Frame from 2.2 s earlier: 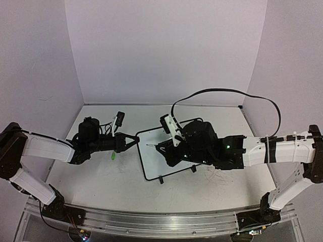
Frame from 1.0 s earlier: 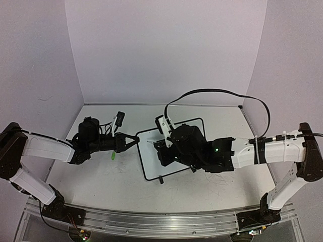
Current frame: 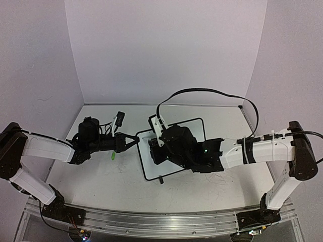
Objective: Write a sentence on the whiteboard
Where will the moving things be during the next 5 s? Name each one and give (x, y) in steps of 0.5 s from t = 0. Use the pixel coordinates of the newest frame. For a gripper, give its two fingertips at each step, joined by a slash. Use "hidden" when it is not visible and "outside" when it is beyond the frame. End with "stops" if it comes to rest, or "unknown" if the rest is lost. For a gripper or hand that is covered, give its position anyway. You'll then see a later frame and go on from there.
white marker pen: (154, 143) (155, 143) (154, 143) (153, 144) (152, 144) (152, 146) (154, 147) (156, 148) (157, 149) (157, 150) (154, 149)
right gripper: (148, 143)/(150, 140) (150, 142)/(152, 140) (148, 142)/(150, 139) (147, 143)/(149, 140) (146, 143)/(148, 141) (147, 145)/(149, 142) (148, 146)/(150, 143) (150, 147)/(152, 144) (151, 148)/(153, 146) (151, 149)/(153, 147) (148, 148)/(150, 146)

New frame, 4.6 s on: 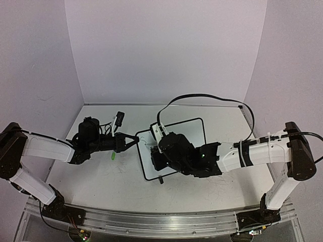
white marker pen: (156, 150) (153, 149) (156, 149) (160, 142) (159, 142) (158, 143) (158, 143) (159, 145) (159, 149) (159, 146) (158, 145)
right gripper: (150, 149)/(152, 147) (148, 148)/(150, 146) (150, 148)/(152, 145) (154, 142)/(156, 139) (153, 142)/(155, 139) (152, 142)/(154, 139) (152, 142)/(154, 139) (153, 144)/(155, 141) (153, 148)/(155, 145) (154, 146)/(156, 143) (152, 144)/(154, 141)

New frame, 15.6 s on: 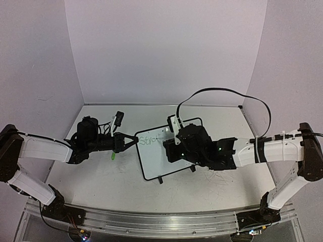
white marker pen: (169, 144) (169, 147) (168, 145) (169, 142) (170, 142) (173, 142) (175, 142) (175, 142) (174, 142) (173, 143) (172, 145)
right gripper: (163, 143)/(165, 141) (163, 147)/(165, 144) (162, 145)/(164, 142) (162, 142)/(164, 139) (164, 141)/(166, 139) (167, 141)/(169, 139) (169, 142)/(171, 139) (169, 141)/(171, 139) (168, 141)/(170, 139) (167, 143)/(169, 140) (166, 144)/(168, 142)

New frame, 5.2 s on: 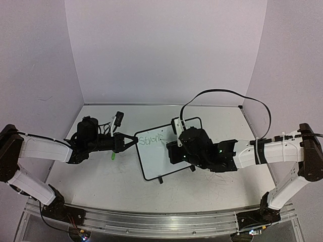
white marker pen: (172, 145) (173, 143) (173, 141) (174, 140) (174, 144) (175, 148) (174, 152) (175, 147) (196, 137) (194, 140) (193, 142)
right gripper: (166, 145)/(168, 143) (167, 143)/(169, 141) (167, 141)/(169, 138) (168, 140)/(170, 137) (168, 144)/(170, 141) (169, 148)/(171, 145) (168, 152)/(170, 149) (169, 147)/(171, 144) (190, 136)/(193, 133) (189, 139)/(191, 136) (187, 142)/(190, 139)

